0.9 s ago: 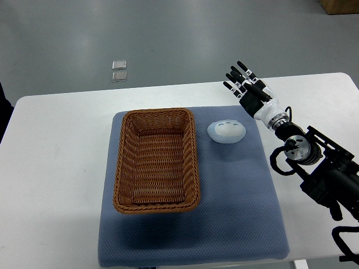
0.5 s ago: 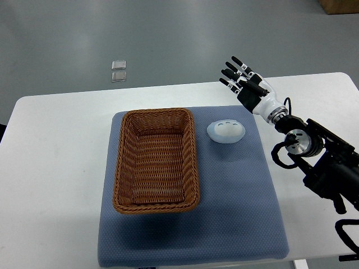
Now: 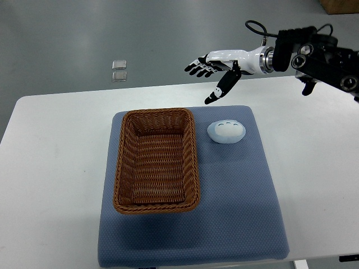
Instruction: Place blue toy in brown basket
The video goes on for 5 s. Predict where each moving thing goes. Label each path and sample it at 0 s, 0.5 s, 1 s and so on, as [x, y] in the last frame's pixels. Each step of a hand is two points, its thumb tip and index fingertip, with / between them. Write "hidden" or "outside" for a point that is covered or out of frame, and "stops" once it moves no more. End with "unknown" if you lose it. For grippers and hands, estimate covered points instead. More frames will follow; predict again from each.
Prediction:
light blue egg-shaped plush toy: [227, 132] [227, 132] [227, 132] [227, 134] [229, 128] [212, 122] [167, 137] [141, 150] [145, 158] [149, 160] [149, 160]
black and white robot hand: [206, 102]/[186, 70] [231, 114]/[204, 90] [229, 132]/[204, 107] [229, 141]/[210, 119] [229, 134]/[216, 117] [209, 125]/[200, 111] [165, 139]/[154, 124] [139, 153]/[127, 137] [147, 165]/[130, 146] [158, 167]/[134, 143] [174, 127]/[156, 104]

